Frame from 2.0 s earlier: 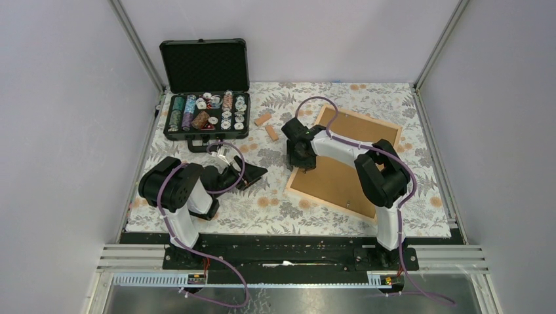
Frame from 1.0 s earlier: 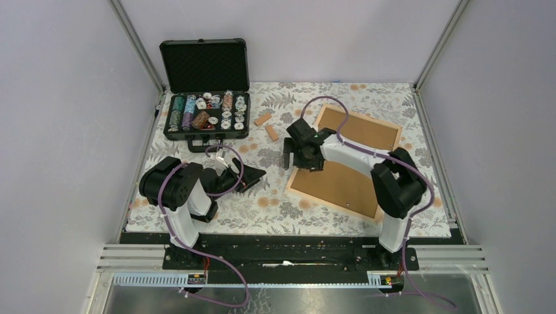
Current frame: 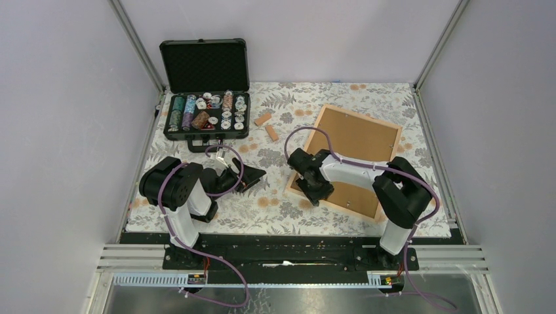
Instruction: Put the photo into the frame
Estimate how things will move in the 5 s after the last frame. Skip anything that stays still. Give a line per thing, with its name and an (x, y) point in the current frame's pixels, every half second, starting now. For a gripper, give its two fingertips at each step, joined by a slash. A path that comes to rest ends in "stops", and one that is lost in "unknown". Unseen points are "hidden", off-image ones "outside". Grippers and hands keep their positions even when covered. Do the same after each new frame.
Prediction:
wooden picture frame with photo: (347, 160) (372, 178) (353, 157) stops
robot's left gripper: (259, 177)/(265, 170) (259, 177)/(265, 170) (260, 178)/(265, 171) (260, 178)/(265, 171) (260, 178)/(265, 171) (260, 178)/(265, 171) (260, 178)/(265, 171) (260, 178)/(265, 171) (260, 178)/(265, 171) (262, 178)/(268, 174) (293, 176)/(308, 185)
robot's right gripper: (318, 204)/(325, 198) (314, 182)/(314, 182) (291, 148)/(303, 147) (293, 165)/(314, 158) (296, 169)/(308, 164) (295, 172)/(306, 167) (297, 171)/(299, 171) (289, 172)/(303, 170) (320, 181)/(345, 180) (366, 171)/(384, 189) (366, 186)/(378, 201)

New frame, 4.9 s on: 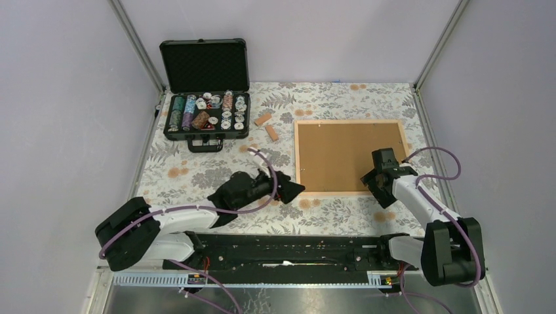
wooden picture frame with photo: (353, 157) (349, 156) (341, 158) (336, 161) (338, 159) (349, 150) (296, 98) (317, 122) (358, 132) (373, 130) (370, 130)
robot's left gripper: (290, 176)/(304, 185) (317, 182)/(332, 202) (330, 184)/(338, 207) (330, 182)/(333, 193) (332, 184)/(333, 188) (345, 158)/(348, 163) (285, 97)/(291, 98) (294, 115)/(297, 112) (330, 133)/(332, 130) (346, 138)/(348, 135) (338, 143)/(347, 134)
robot's right gripper: (367, 185)/(380, 201) (370, 190)/(370, 190) (369, 191)/(369, 191) (372, 188)/(372, 189) (371, 146)/(391, 164) (424, 106)/(454, 120) (413, 110)/(443, 124) (401, 116)/(430, 129) (398, 121)/(426, 134) (399, 126)/(427, 138) (396, 129)/(424, 140)

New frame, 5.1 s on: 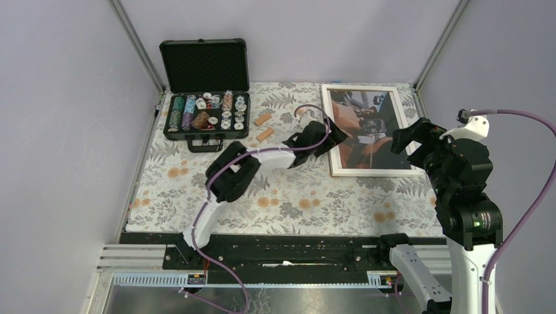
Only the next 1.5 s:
robot's left gripper: (328, 145)/(345, 134) (287, 116)/(311, 113) (202, 96)/(228, 98) (179, 105)/(205, 107)
robot's right gripper: (395, 130)/(423, 141) (393, 133)/(423, 141) (406, 136)/(437, 141) (413, 138)/(444, 143)

